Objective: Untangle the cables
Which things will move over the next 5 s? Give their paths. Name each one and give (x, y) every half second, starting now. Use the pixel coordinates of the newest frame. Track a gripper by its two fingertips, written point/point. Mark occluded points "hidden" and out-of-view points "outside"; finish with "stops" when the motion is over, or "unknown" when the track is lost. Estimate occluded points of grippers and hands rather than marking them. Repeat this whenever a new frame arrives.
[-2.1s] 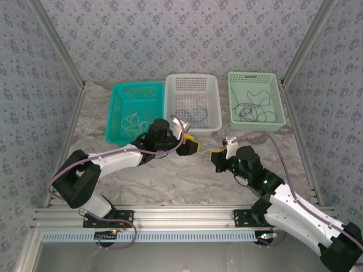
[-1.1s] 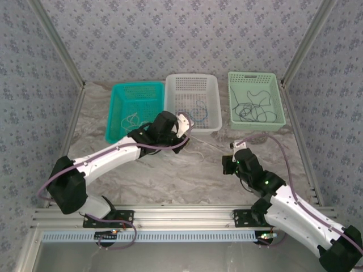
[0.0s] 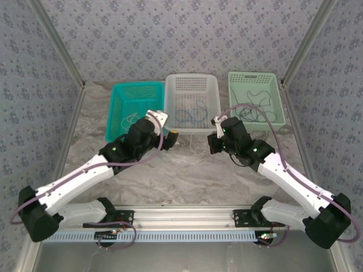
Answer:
white cable: (199, 148) (183, 138) (172, 128) (166, 124) (166, 125) (167, 126) (167, 127) (165, 134) (159, 125) (157, 121) (156, 121)
robot's left gripper: (155, 122)/(174, 131) (130, 115)/(149, 115) (149, 124)/(158, 117) (155, 120)/(157, 111) (157, 119)/(158, 109) (150, 115)/(151, 107) (141, 109)/(143, 103) (139, 105)/(139, 105) (138, 113)/(143, 103) (148, 128)/(152, 117) (149, 124)/(151, 112)
robot's right gripper: (209, 138)/(210, 137) (193, 125)/(194, 125) (177, 118)/(178, 118) (173, 114)/(173, 114) (168, 114)/(169, 114) (172, 119)/(172, 119) (177, 127)/(178, 127) (176, 130)/(177, 130) (168, 119)/(168, 118) (166, 115)/(166, 115) (163, 115)/(163, 115)

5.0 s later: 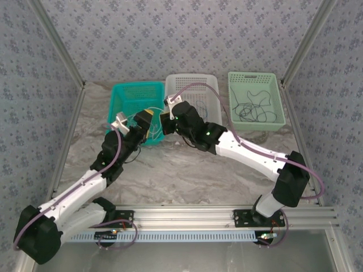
white cable: (156, 121) (155, 122) (154, 122) (150, 122) (148, 115) (144, 103) (142, 106) (142, 120) (143, 122) (143, 124) (143, 125)
robot's left gripper: (149, 124)/(152, 112) (148, 118)/(149, 106) (143, 114)/(143, 102) (136, 105)/(136, 105) (134, 86)/(134, 86) (130, 72)/(130, 72) (134, 86)/(134, 86) (134, 107)/(143, 102) (120, 103)/(137, 95) (100, 133)/(121, 128) (98, 131)/(118, 127)
robot's right gripper: (163, 115)/(163, 115) (162, 117)/(163, 117) (162, 119)/(163, 118) (160, 120)/(160, 120) (158, 122)/(158, 121) (150, 105)/(151, 105) (151, 118)/(152, 118) (143, 120)/(156, 118) (147, 114)/(165, 107) (233, 128)/(254, 128) (245, 132)/(265, 134)

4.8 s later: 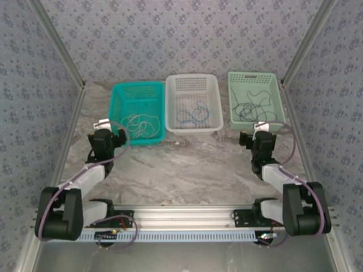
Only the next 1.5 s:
robot's left gripper: (98, 134)/(118, 130) (99, 128)/(119, 125) (100, 124)/(119, 121) (100, 123)/(119, 121)

